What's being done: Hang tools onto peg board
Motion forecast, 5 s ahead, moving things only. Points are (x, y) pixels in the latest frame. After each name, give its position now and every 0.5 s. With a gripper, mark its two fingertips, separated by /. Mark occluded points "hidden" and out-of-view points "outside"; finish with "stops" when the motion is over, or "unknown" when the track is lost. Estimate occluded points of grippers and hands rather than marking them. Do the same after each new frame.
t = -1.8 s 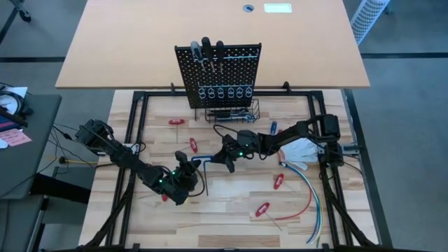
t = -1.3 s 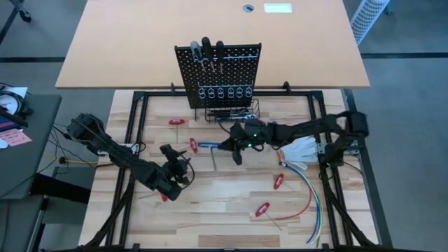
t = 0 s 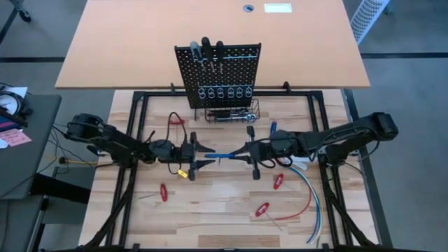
blue T-handle hex key: (220, 157) (216, 156) (216, 156) (217, 153) (213, 146) (210, 150) (215, 139) (226, 117) (234, 93) (238, 74) (240, 70)
robot's left gripper: (216, 152)/(216, 160) (219, 154)/(218, 163) (218, 158)/(218, 159) (218, 158)/(218, 158) (214, 150)/(214, 150) (213, 154)/(213, 154) (212, 156)/(212, 156) (206, 145)/(208, 150) (205, 154)/(207, 160) (209, 157)/(211, 164) (210, 157)/(211, 163)
robot's right gripper: (230, 156)/(229, 155) (226, 155)/(226, 154) (226, 155)/(226, 154) (230, 160)/(230, 153) (212, 169)/(212, 157) (210, 160)/(210, 156) (210, 163)/(210, 161) (218, 145)/(218, 145) (232, 109)/(232, 109) (236, 98)/(236, 98) (237, 97)/(237, 97)

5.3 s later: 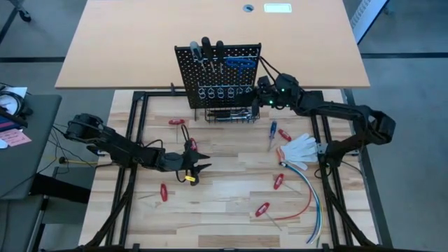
robot's right gripper: (238, 96)/(238, 96) (240, 93)/(240, 93) (238, 95)/(238, 95) (237, 94)/(237, 94) (236, 96)/(236, 96) (237, 97)/(237, 97) (238, 97)/(240, 93) (247, 93)/(249, 86) (252, 80)/(256, 74) (247, 71)/(251, 65) (245, 73)/(248, 68)

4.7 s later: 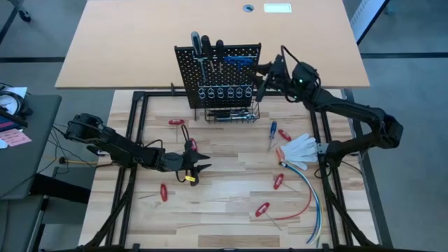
robot's right gripper: (245, 72)/(248, 66) (244, 76)/(246, 71) (249, 66)/(251, 63) (249, 62)/(249, 62) (251, 69)/(251, 68) (265, 127)/(268, 122) (269, 149)/(276, 143) (242, 126)/(246, 118) (240, 86)/(245, 81) (232, 83)/(234, 80) (237, 78)/(237, 78)

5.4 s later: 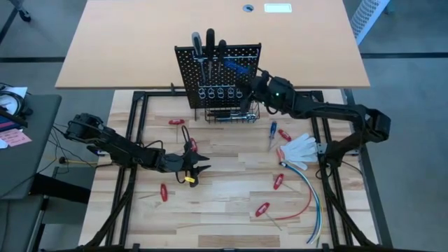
blue T-handle hex key: (237, 72) (247, 73) (257, 71) (252, 69) (250, 66) stops
blue screwdriver: (272, 133) (272, 133) (272, 133) (272, 133) (272, 133) (272, 133) (272, 133) (272, 133) (272, 133) (272, 133) (257, 131)
robot's right gripper: (236, 85)/(236, 85) (233, 94)/(233, 94) (248, 91)/(248, 91) (242, 92)/(242, 91) (241, 89)/(241, 89) (245, 85)/(245, 85) (245, 90)/(246, 87) (257, 110)/(261, 104) (268, 133)/(277, 129) (270, 135)/(274, 132) (257, 138)/(259, 136)

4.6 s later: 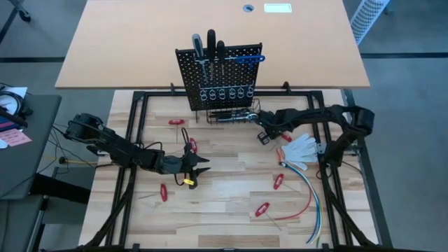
blue screwdriver: (272, 133) (251, 131) (240, 118) (236, 136) (237, 139) (237, 140) (237, 138) (240, 92) (230, 53) (230, 51) (227, 50)
robot's left gripper: (210, 161)/(211, 167) (210, 161)/(211, 167) (214, 153)/(215, 160) (227, 133)/(228, 144) (241, 141)/(240, 153) (240, 141)/(240, 149) (239, 145)/(239, 145) (240, 104)/(240, 104) (234, 70)/(235, 70) (233, 69)/(233, 69) (229, 71)/(230, 71)
robot's right gripper: (269, 136)/(272, 134) (247, 135)/(249, 132) (235, 123)/(236, 118) (235, 139)/(235, 134) (236, 141)/(236, 135) (235, 141)/(235, 136) (235, 139)/(235, 133) (253, 132)/(256, 116) (257, 136)/(260, 119) stops

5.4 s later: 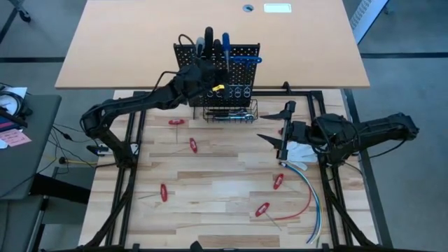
large black screwdriver: (208, 47) (208, 50) (209, 50) (209, 50) (215, 52) (216, 50) (216, 48) (214, 46) stops
robot's left gripper: (228, 73)/(231, 76) (228, 78)/(232, 82) (229, 78)/(234, 83) (228, 82)/(234, 89) (226, 80)/(232, 87) (227, 77)/(233, 85) (227, 74)/(233, 83) (225, 75)/(231, 84) (224, 79)/(231, 88) (226, 100)/(231, 110) (203, 108)/(206, 116)
robot's right gripper: (258, 134)/(261, 117) (258, 134)/(261, 117) (251, 131)/(254, 115) (247, 125)/(251, 109) (247, 125)/(251, 110) (247, 125)/(251, 110) (245, 126)/(249, 111) (245, 126)/(249, 111) (245, 126)/(249, 111) (241, 126)/(245, 112) (226, 128)/(230, 114)

